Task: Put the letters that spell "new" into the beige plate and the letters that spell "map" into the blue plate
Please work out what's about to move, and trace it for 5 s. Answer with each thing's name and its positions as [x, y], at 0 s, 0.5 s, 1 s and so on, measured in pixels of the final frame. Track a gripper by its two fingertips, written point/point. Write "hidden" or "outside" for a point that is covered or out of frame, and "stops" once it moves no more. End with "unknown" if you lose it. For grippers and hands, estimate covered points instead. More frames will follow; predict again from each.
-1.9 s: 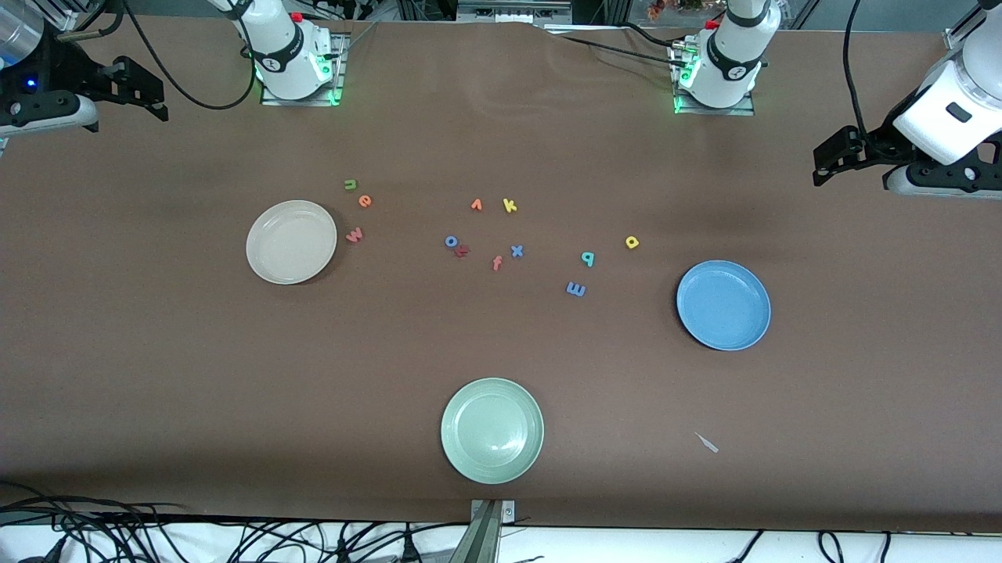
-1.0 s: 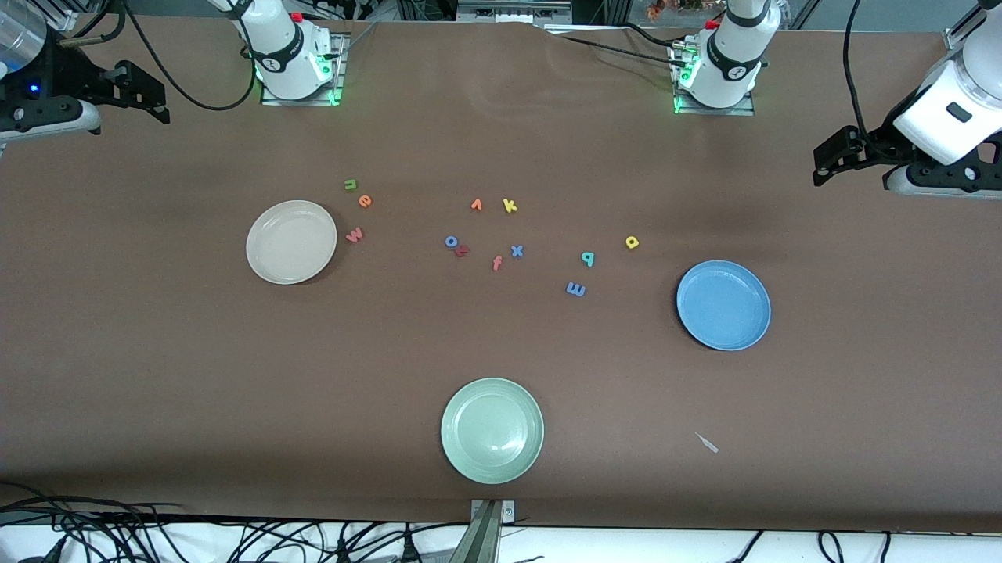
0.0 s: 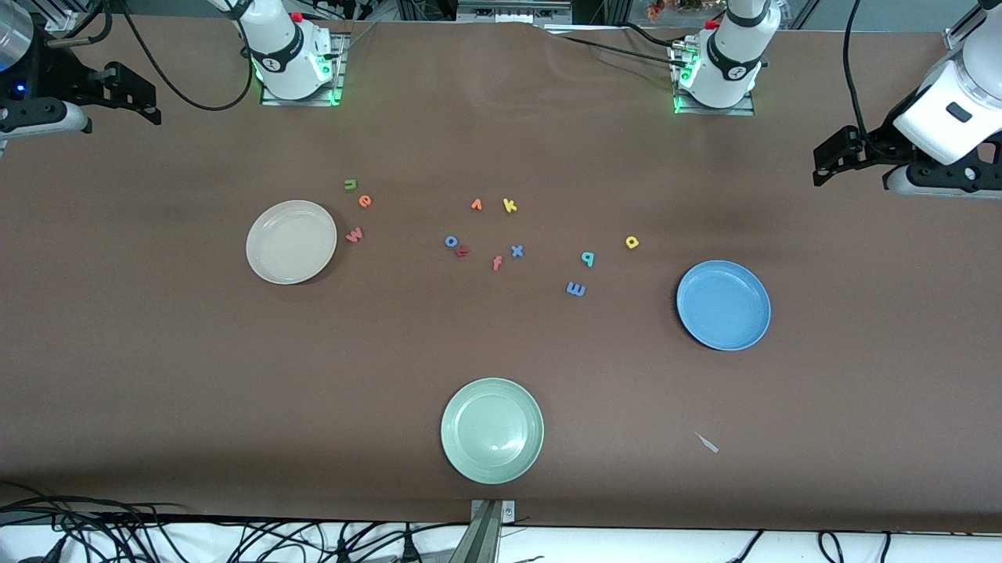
robot's left gripper: [817, 178]/[879, 179] [817, 178]/[879, 179] [817, 178]/[879, 179] [817, 178]/[879, 179] [817, 178]/[879, 179] [817, 178]/[879, 179] [817, 178]/[879, 179] [817, 178]/[879, 179] [817, 178]/[879, 179] [799, 188]/[858, 189] [729, 222]/[778, 217]
robot's right gripper: [93, 127]/[157, 119] [93, 127]/[156, 119] [94, 127]/[157, 119] [91, 138]/[156, 130] [96, 162]/[160, 153] [94, 166]/[159, 157] [98, 166]/[163, 156] [100, 166]/[164, 156] [103, 165]/[167, 156] [145, 179]/[207, 170] [260, 209]/[313, 201]

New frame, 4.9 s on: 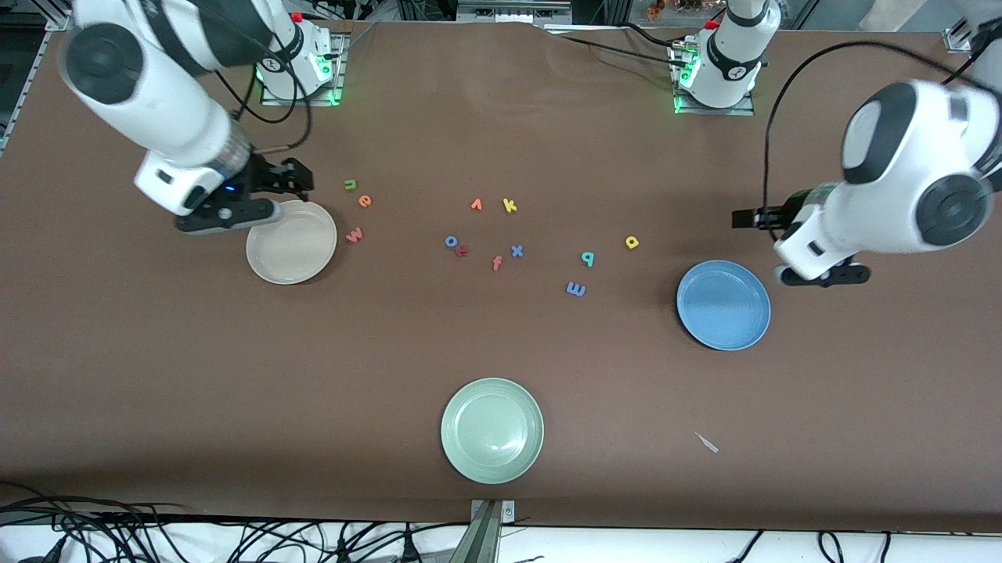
orange letter e: [365, 200] [365, 200] [365, 200] hidden hidden [365, 200] [366, 200] [369, 200] [371, 200] [349, 209] [323, 219]
yellow letter a: [631, 242] [631, 242] hidden hidden hidden hidden hidden hidden hidden [709, 317] [709, 317]
robot's left gripper: [736, 218]/[785, 214] [651, 254]/[692, 244] [618, 249]/[654, 238] [600, 241]/[634, 228] [606, 243]/[631, 233] [626, 246]/[637, 242] [649, 255]/[661, 251] [703, 283]/[716, 282] [687, 292]/[722, 287] [589, 271]/[630, 264] [562, 290]/[595, 270]
robot's right gripper: [250, 207]/[305, 198] [309, 217]/[355, 209] [326, 215]/[368, 207] [340, 212]/[378, 203] [351, 214]/[387, 205] [348, 208]/[385, 199] [354, 203]/[384, 195] [359, 203]/[381, 197] [365, 202]/[376, 199] [353, 207]/[364, 204] [287, 219]/[300, 214]

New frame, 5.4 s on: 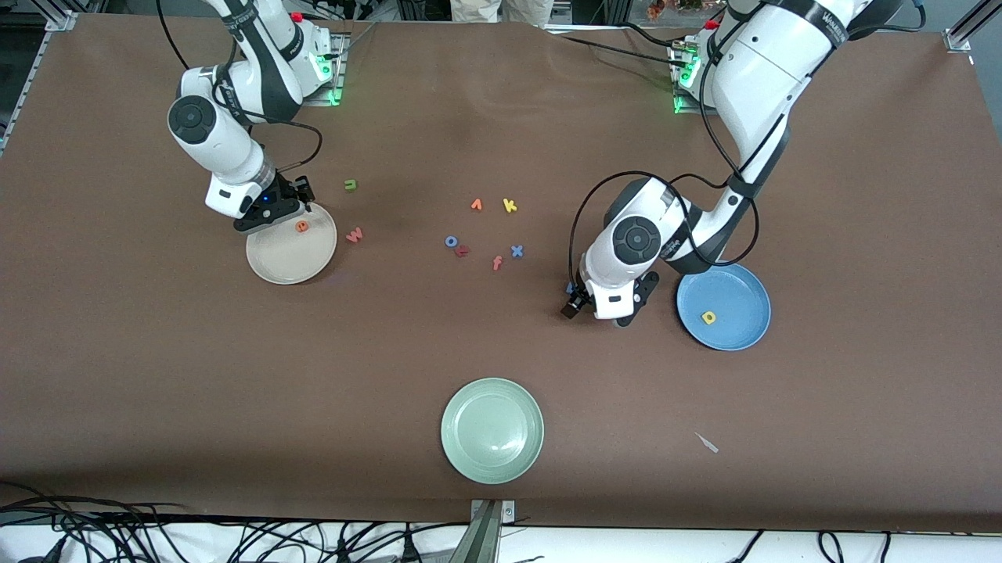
blue letter m: [575, 289] hidden hidden hidden hidden hidden [714, 303] stops
robot's left gripper: [570, 307]/[591, 275] [564, 304]/[575, 273] [568, 298]/[572, 288] [616, 296]/[623, 288] [691, 292]/[702, 287] [691, 293]/[723, 282] [614, 264]/[656, 257] [563, 253]/[602, 252] [566, 253]/[597, 255] [588, 258]/[603, 259] [633, 262]/[648, 264]
robot's right gripper: [279, 220]/[307, 210] [322, 201]/[350, 194] [332, 190]/[358, 185] [336, 192]/[360, 188] [341, 194]/[361, 190] [352, 190]/[366, 188] [356, 190]/[363, 188] [354, 188]/[360, 186] [336, 181]/[365, 176] [335, 177]/[361, 174] [342, 181]/[366, 179]

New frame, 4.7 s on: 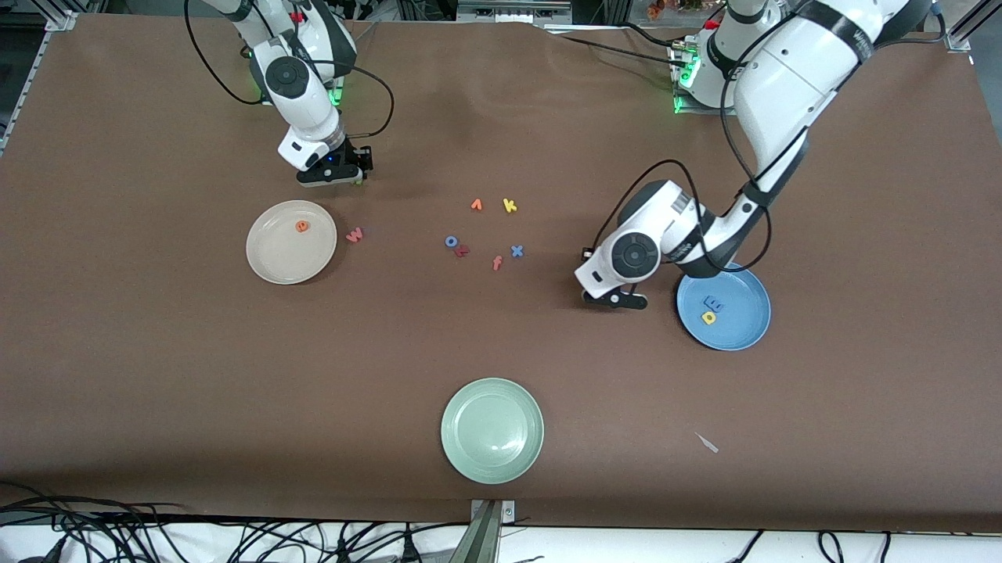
green letter n: [357, 180] hidden hidden hidden hidden [318, 233] hidden [318, 233] hidden hidden hidden
robot's left gripper: [603, 256]/[618, 257] [660, 262]/[675, 265] [704, 270]/[731, 273] [719, 272]/[769, 277] [749, 261]/[807, 266] [810, 224]/[873, 221] [806, 205]/[866, 205] stops
robot's right gripper: [338, 180]/[364, 177] [344, 182]/[365, 179] [349, 182]/[360, 181] [352, 189]/[363, 188] [301, 217]/[313, 215] [287, 228]/[315, 222] [313, 234]/[344, 227] [353, 240]/[384, 229] [347, 246]/[378, 235] [340, 246]/[370, 235] [339, 241]/[369, 231]

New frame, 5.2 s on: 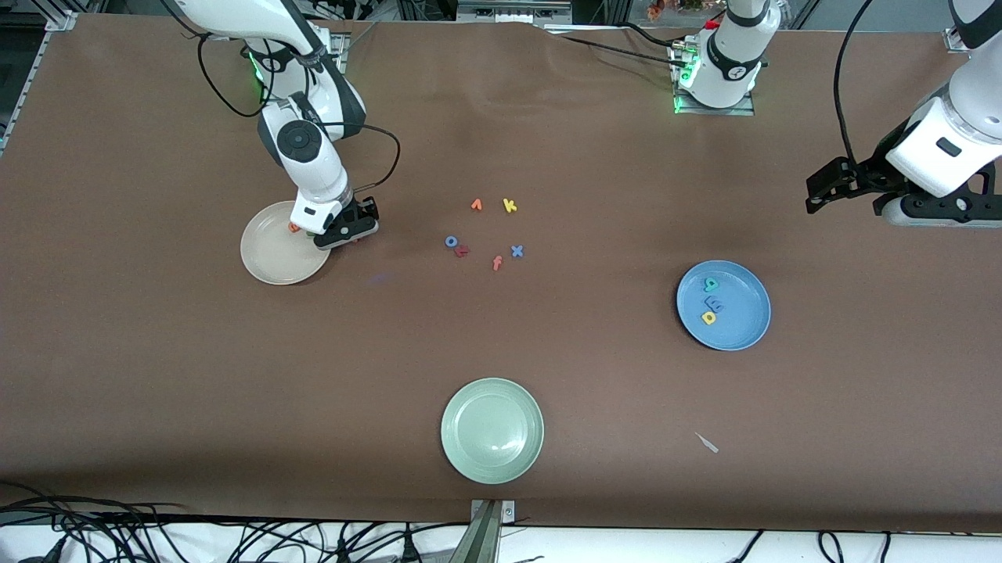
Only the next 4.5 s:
pink letter w: hidden [354, 236] [355, 236] hidden hidden hidden [288, 253] stops
robot's right gripper: [338, 240]/[367, 229] [344, 239]/[364, 232] [347, 239]/[362, 234] [334, 240]/[350, 234] [278, 246]/[296, 239] [250, 249]/[294, 238] [206, 236]/[261, 228] [170, 221]/[229, 213] [151, 213]/[212, 206] [137, 209]/[198, 203]

